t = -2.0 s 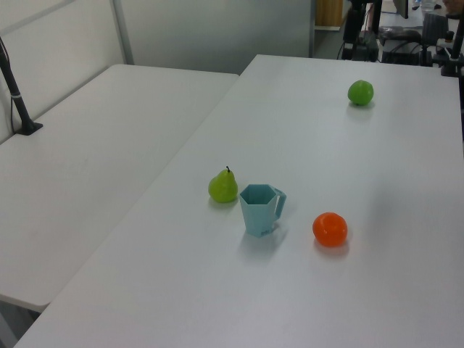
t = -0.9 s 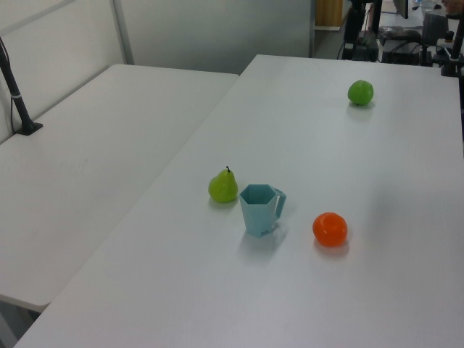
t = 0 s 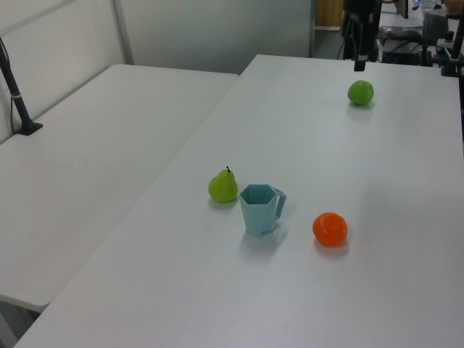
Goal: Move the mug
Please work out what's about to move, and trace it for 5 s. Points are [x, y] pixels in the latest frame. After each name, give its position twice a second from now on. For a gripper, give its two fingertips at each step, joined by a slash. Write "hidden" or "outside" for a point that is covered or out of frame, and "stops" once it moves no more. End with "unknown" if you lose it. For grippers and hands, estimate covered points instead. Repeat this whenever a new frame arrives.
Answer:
light blue hexagonal mug: [261, 209] [261, 209] [261, 209] [261, 209] [261, 209] [261, 209] [257, 209] [252, 210] [251, 209] [249, 206] [249, 184]
gripper: [347, 61]/[358, 72] [342, 92]/[351, 100] [316, 118]/[326, 128] [293, 156]/[303, 169] [279, 179]/[289, 193] [273, 192]/[283, 207] [272, 203]/[278, 213] [273, 205]/[276, 211] [273, 205]/[276, 211] [271, 202]/[274, 207] [267, 186]/[270, 192]

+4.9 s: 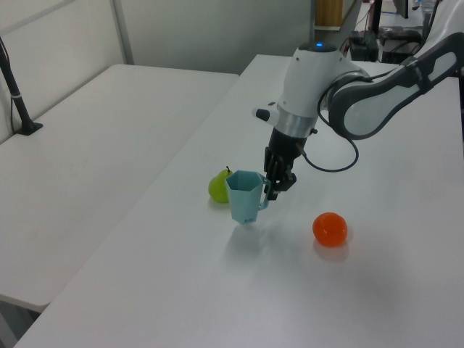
light blue hexagonal mug: [246, 196] [259, 147] [302, 88] [343, 70] [359, 101] [356, 131] [348, 139] stops
gripper: [268, 192]/[271, 198] [281, 145]/[284, 151] [327, 87]/[329, 91] [369, 67]/[369, 70] [382, 100]/[383, 103] [379, 131]/[379, 135] [368, 141]/[369, 145] [370, 145]/[370, 152] [375, 129]/[373, 144] [381, 72]/[377, 83] [377, 37]/[367, 45]

